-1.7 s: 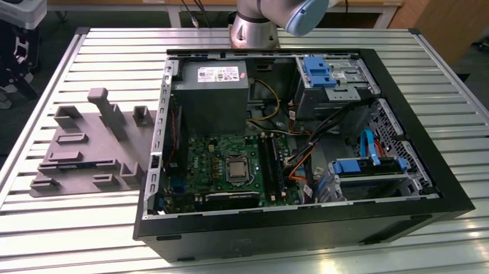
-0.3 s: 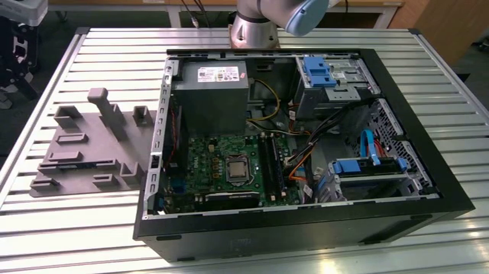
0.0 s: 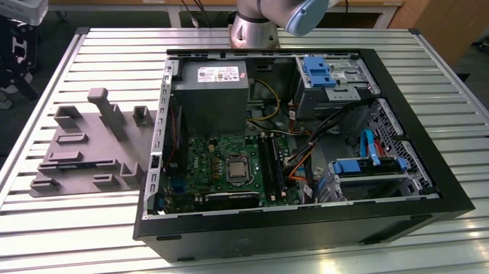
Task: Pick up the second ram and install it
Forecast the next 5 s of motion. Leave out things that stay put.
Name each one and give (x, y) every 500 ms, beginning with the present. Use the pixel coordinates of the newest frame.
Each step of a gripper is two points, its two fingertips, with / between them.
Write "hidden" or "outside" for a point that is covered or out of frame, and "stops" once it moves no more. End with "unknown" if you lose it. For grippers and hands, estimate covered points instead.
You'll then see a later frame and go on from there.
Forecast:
gripper: (33, 100)/(33, 100) (33, 100)/(33, 101) (33, 101)/(33, 101) (34, 102)/(34, 102) (34, 103)/(34, 103) (35, 104)/(35, 104) (36, 106)/(36, 106) (36, 108)/(36, 108) (31, 109)/(31, 110) (33, 105)/(28, 114) (35, 103)/(27, 118)

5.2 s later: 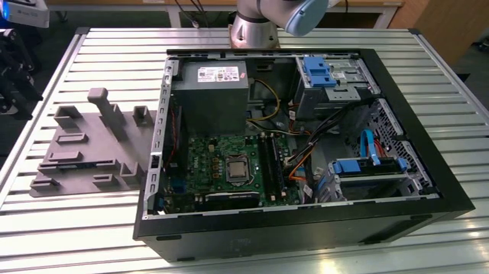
gripper: (37, 102)/(27, 120) (40, 106)/(30, 124) (41, 109)/(32, 127) (43, 111)/(33, 129) (43, 112)/(34, 130) (44, 112)/(34, 130) (44, 113)/(35, 131) (45, 115)/(36, 133) (47, 118)/(37, 135) (48, 119)/(38, 137) (49, 122)/(40, 139)

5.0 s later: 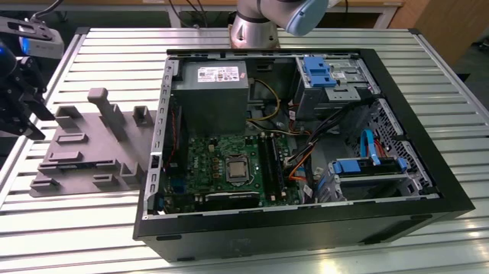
gripper: (49, 122)/(40, 139) (51, 125)/(43, 142) (53, 126)/(44, 144) (54, 128)/(45, 146) (55, 131)/(47, 149) (57, 134)/(49, 151) (59, 137)/(51, 154) (60, 139)/(53, 157) stops

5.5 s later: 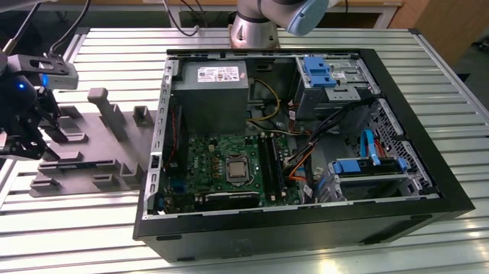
gripper: (63, 144)/(55, 161) (65, 146)/(57, 163) (66, 147)/(59, 165) (67, 149)/(60, 166) (67, 149)/(60, 166) (68, 150)/(61, 167) (70, 151)/(63, 168) (71, 153)/(64, 169) (72, 154)/(65, 170) stops

